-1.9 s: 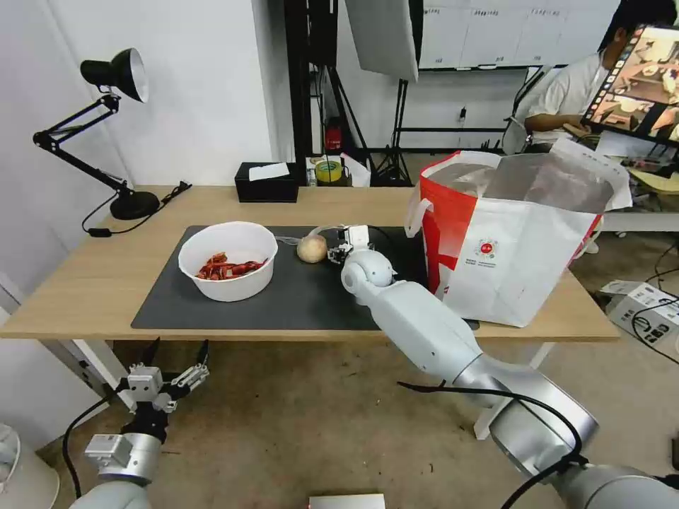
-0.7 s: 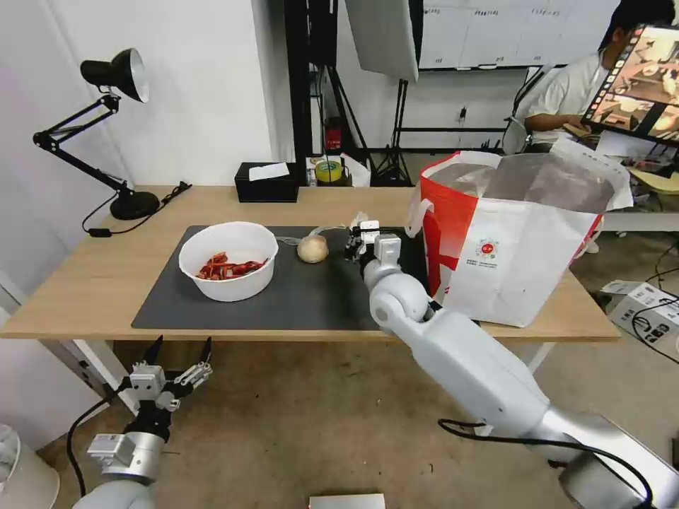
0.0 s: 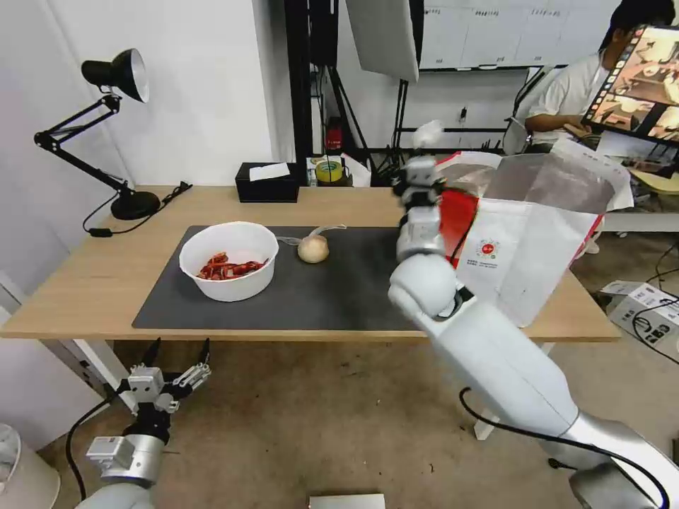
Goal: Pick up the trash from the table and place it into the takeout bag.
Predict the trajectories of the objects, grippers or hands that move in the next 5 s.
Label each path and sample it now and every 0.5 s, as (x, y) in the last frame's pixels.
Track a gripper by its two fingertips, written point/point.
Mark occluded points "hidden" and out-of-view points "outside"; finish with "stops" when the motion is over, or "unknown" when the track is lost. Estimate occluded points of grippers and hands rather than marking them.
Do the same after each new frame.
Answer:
robot's left gripper: (158, 341)/(209, 340) (155, 340)/(206, 338) (161, 336)/(210, 335) (163, 337)/(213, 336) (164, 336)/(214, 335) (164, 334)/(214, 333) (161, 328)/(212, 327) (158, 331)/(210, 330) (160, 338)/(211, 338) stops
robot's right gripper: (429, 139)/(429, 139) (481, 150)/(481, 150) (503, 156)/(476, 152) (523, 163)/(468, 156) (523, 162)/(467, 157) (507, 148)/(451, 142) (429, 204)/(383, 216) (445, 270)/(402, 293) (466, 331)/(424, 345) (454, 336)/(413, 351) (447, 332)/(407, 347)

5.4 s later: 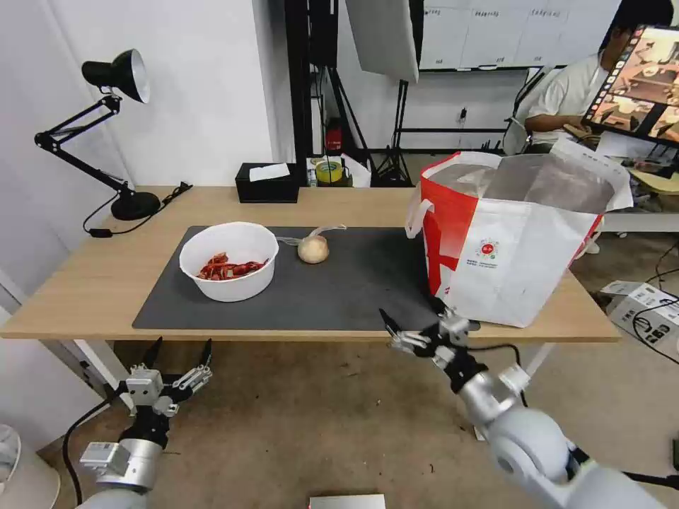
onion: (312, 248) (312, 248) (312, 248) (312, 248) (312, 248) (312, 248) (316, 244) (334, 212) (398, 155) (506, 126) (524, 145)
robot's left gripper: (160, 341)/(211, 342) (151, 340)/(203, 340) (146, 344)/(199, 343) (144, 343)/(197, 342) (142, 342)/(195, 341) (142, 342)/(195, 341) (142, 341)/(195, 340) (145, 340)/(198, 339) (149, 340)/(202, 340) (152, 341)/(205, 341) (158, 340)/(211, 341)
robot's right gripper: (420, 291)/(380, 310) (385, 235)/(345, 251) (345, 214)/(308, 223) (333, 234)/(300, 243) (329, 239)/(295, 249) (326, 244)/(294, 254) (324, 248)/(309, 253) (333, 219)/(330, 220) (393, 160)/(389, 161) (498, 131)/(493, 131) (531, 150)/(511, 149)

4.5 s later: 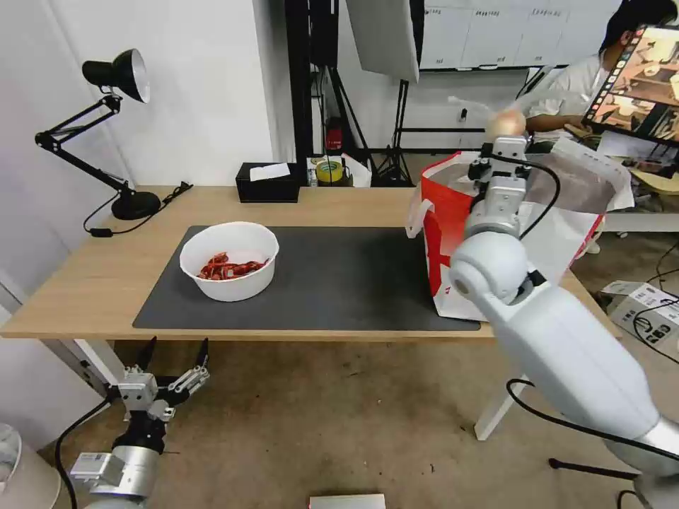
onion: (506, 126) (524, 145) hidden hidden hidden hidden hidden hidden hidden hidden hidden
robot's left gripper: (152, 341)/(205, 341) (158, 340)/(211, 341) (159, 340)/(212, 340) (160, 337)/(213, 338) (160, 335)/(214, 336) (164, 335)/(218, 337) (169, 337)/(223, 339) (169, 340)/(224, 342) (168, 339)/(223, 341) (159, 266)/(210, 271) (166, 233)/(212, 239)
robot's right gripper: (498, 131)/(493, 131) (531, 150)/(511, 149) (548, 158)/(495, 154) (552, 162)/(492, 157) (492, 167)/(438, 170) (458, 250)/(413, 270) (487, 324)/(438, 339) (493, 339)/(444, 347) stops

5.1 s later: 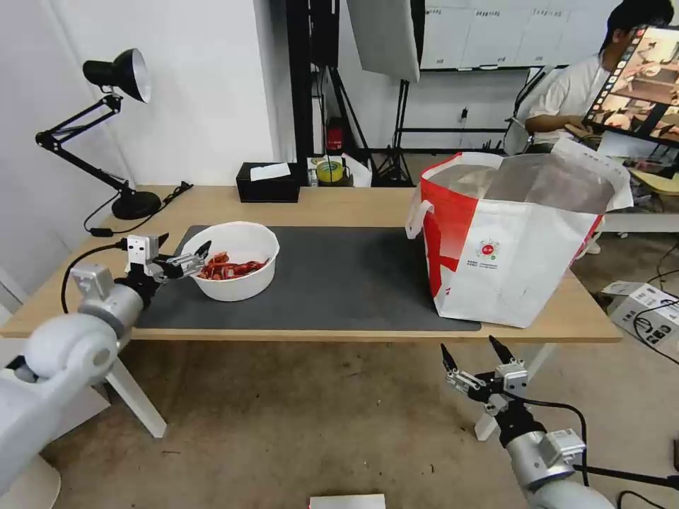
white bowl with crayfish shells: (229, 261) (229, 261) (229, 261) (231, 262) (233, 264) (238, 267) (260, 250) (311, 210) (376, 177) (436, 133) (495, 120)
robot's left gripper: (166, 235)/(211, 242) (164, 262)/(204, 261) (171, 265)/(209, 256) (178, 266)/(215, 256) (187, 269)/(207, 263) (202, 269)/(203, 269) (217, 240)/(217, 240) (257, 206)/(257, 206) (323, 174)/(323, 174) (381, 122)/(381, 122) (434, 113)/(435, 113)

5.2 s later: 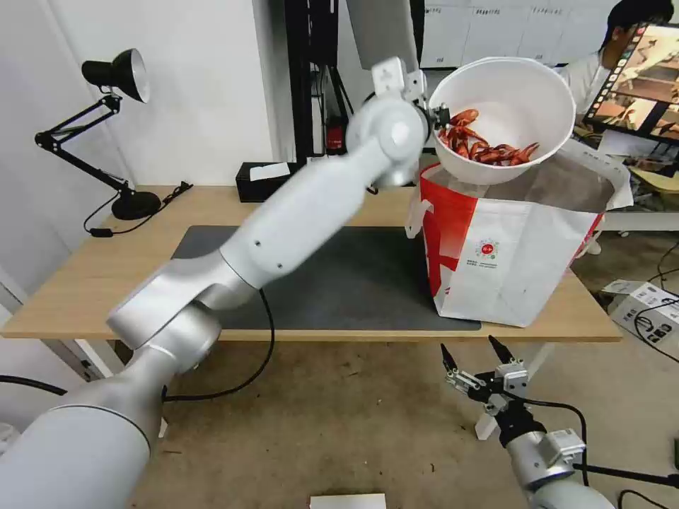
white bowl with crayfish shells: (502, 120) (495, 141) (503, 153) (509, 163) hidden hidden hidden hidden hidden hidden hidden
robot's left gripper: (438, 116)/(438, 116) (436, 131)/(436, 131) (432, 134)/(432, 134) (460, 147)/(460, 147) (461, 167)/(473, 169) (437, 168)/(477, 173) (393, 153)/(443, 157) (307, 173)/(354, 184) (242, 207)/(289, 215) (207, 261)/(257, 267) (173, 305)/(224, 308)

